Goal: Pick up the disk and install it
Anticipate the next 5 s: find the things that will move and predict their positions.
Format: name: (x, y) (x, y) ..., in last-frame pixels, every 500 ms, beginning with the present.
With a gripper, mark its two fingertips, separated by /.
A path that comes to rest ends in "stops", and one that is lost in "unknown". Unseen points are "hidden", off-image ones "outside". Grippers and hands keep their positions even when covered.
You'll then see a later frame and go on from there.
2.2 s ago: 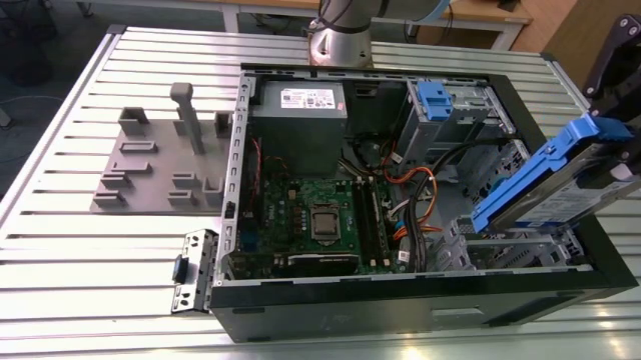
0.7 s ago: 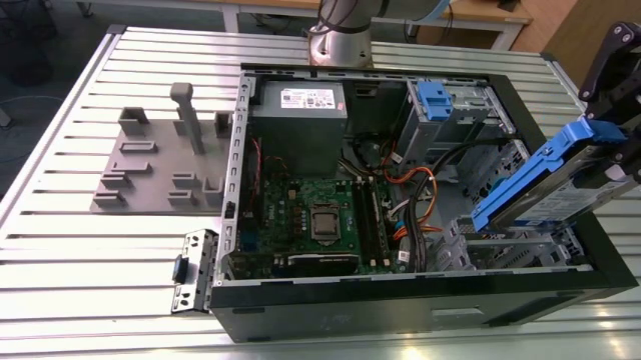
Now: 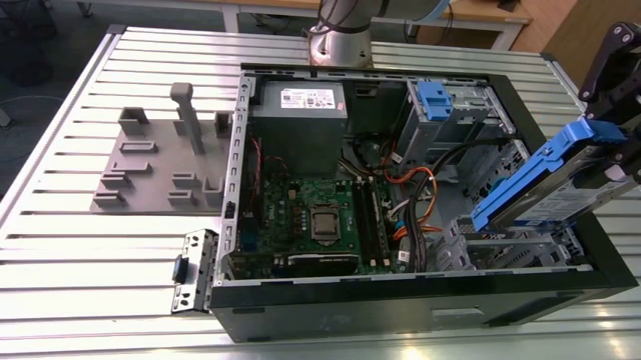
hard disk in blue caddy: (559, 182) (558, 183) (556, 185) (552, 188) (549, 191) (545, 193) (541, 196) (537, 199) (533, 201) (530, 204) (527, 206)
gripper: (566, 156)/(579, 181) (565, 156)/(579, 181) (561, 160)/(575, 184) (556, 163)/(569, 188) (552, 165)/(565, 189) (549, 169)/(561, 193) (544, 173)/(556, 197) (539, 178)/(550, 202) (535, 182)/(546, 205) (531, 185)/(542, 209) (527, 189)/(538, 212)

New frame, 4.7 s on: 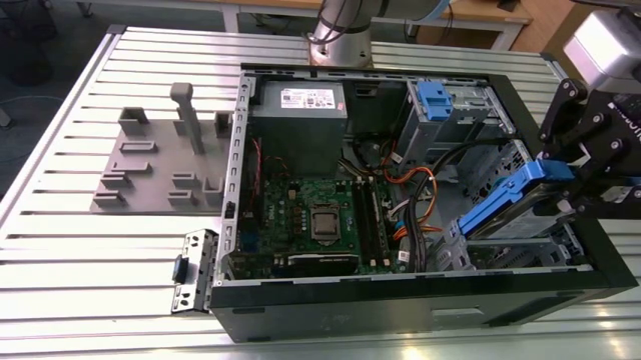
hard disk in blue caddy: (529, 205) (526, 207) (524, 208) (523, 209) (487, 243) stops
gripper: (530, 187)/(540, 210) (526, 190)/(536, 213) (523, 193)/(533, 216) (523, 193)/(533, 216) (522, 190)/(535, 219) (522, 190)/(535, 218) (525, 197)/(531, 212) (528, 204)/(528, 204) (528, 204)/(528, 204) (528, 204)/(528, 205) (532, 208)/(532, 208)

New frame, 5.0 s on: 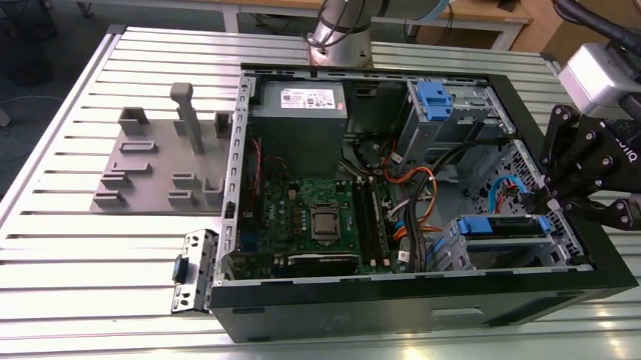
gripper: (532, 208)/(532, 208) (533, 206)/(533, 206) (530, 198)/(531, 198) (531, 197)/(531, 198) (531, 197)/(531, 198) (531, 197)/(531, 198) (528, 191)/(534, 204) (526, 185)/(537, 210) (531, 183)/(542, 207) (534, 181)/(545, 204) (534, 179)/(545, 202)

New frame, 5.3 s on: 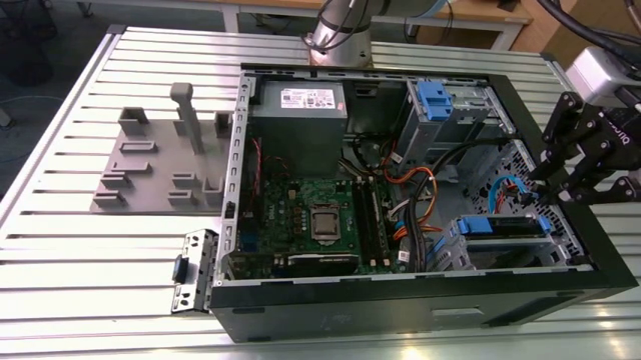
gripper: (534, 178)/(545, 201) (535, 178)/(546, 199) (536, 179)/(546, 201) (536, 179)/(546, 201) (538, 185)/(543, 195) (539, 188)/(541, 192) (539, 188)/(541, 192) (539, 193)/(541, 198) (538, 203)/(540, 208) (531, 207)/(533, 212) (528, 209)/(531, 214)

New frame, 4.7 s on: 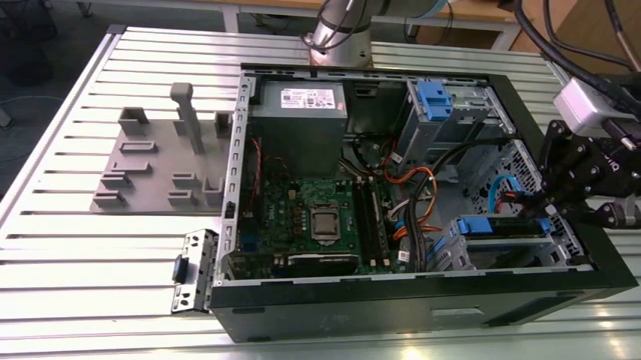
gripper: (530, 208)/(532, 213) (528, 210)/(530, 215) (527, 212)/(529, 216) (525, 213)/(527, 218) (522, 216)/(524, 220) (520, 217)/(522, 221) (519, 215)/(522, 223) (520, 212)/(525, 222) (525, 209)/(530, 219) (532, 206)/(536, 216) (538, 198)/(543, 209)

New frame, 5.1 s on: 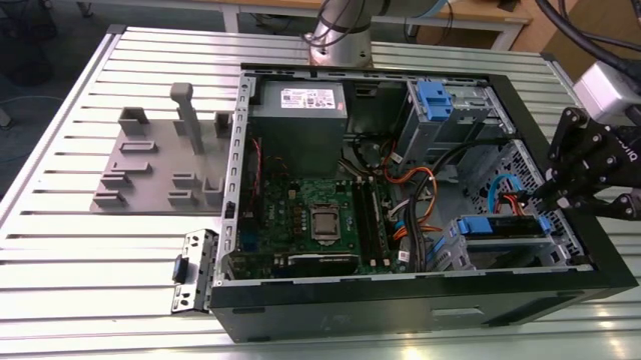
gripper: (539, 197)/(543, 207) (540, 193)/(543, 200) (542, 196)/(542, 196) (542, 196)/(542, 196) (542, 196)/(542, 196) (541, 195)/(543, 198) (539, 189)/(545, 204) (529, 189)/(536, 204) stops

